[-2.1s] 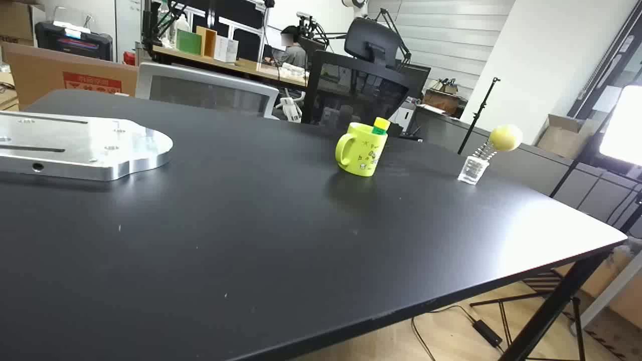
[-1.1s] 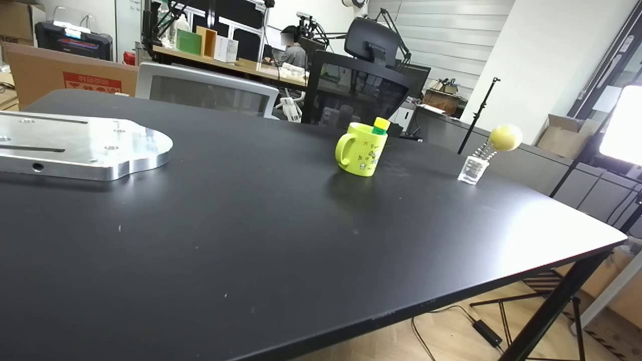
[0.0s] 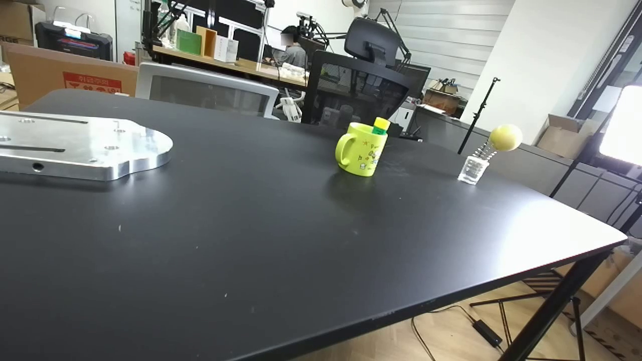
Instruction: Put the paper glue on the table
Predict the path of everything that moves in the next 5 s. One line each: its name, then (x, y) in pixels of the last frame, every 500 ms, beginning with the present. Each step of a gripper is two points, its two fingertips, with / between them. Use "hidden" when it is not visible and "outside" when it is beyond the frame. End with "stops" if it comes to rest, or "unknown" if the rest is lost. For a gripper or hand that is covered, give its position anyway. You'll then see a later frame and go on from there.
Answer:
gripper: outside outside outside outside (475, 18)/(472, 6) (437, 32)/(432, 24) (411, 60)/(406, 56) (399, 81)/(393, 79) (398, 85)/(392, 83) (392, 86)/(386, 86) (383, 101)/(376, 104)

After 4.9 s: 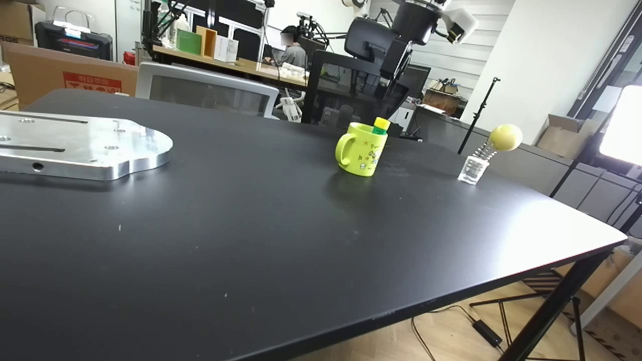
green and yellow glue stick: (372, 145) (372, 145) (374, 141) (376, 137) (381, 125) (391, 102) (394, 95) (395, 96) (389, 97) (339, 91) (284, 77)
gripper: (384, 96)/(378, 98) (381, 114)/(374, 118) (378, 125)/(373, 129) (379, 130)/(376, 132) (385, 107)/(383, 108) (398, 83)/(397, 83) (398, 77)/(398, 78) (398, 78)/(398, 78) (392, 79)/(391, 80) (343, 73)/(339, 73) (283, 52)/(277, 51)

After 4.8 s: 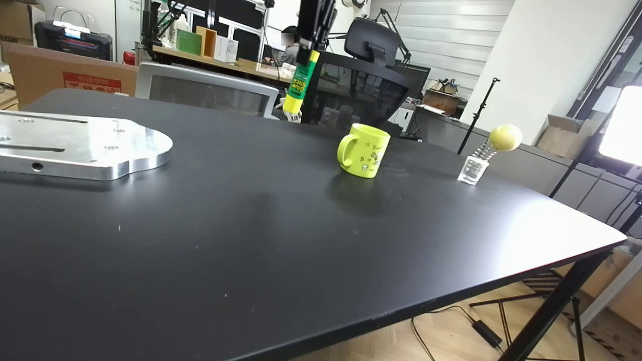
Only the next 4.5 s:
green and yellow glue stick: (301, 82) (258, 69) (253, 73) (249, 77) (214, 70) (181, 76) (187, 90) (196, 104) (206, 118) (214, 128)
gripper: (306, 63)/(301, 63) (261, 47)/(254, 45) (261, 48)/(254, 47) (254, 56)/(247, 56) (218, 48)/(210, 48) (183, 50)/(175, 52) (181, 64)/(176, 68) (192, 78)/(190, 83) (205, 99)/(205, 105) (212, 101)/(212, 111)

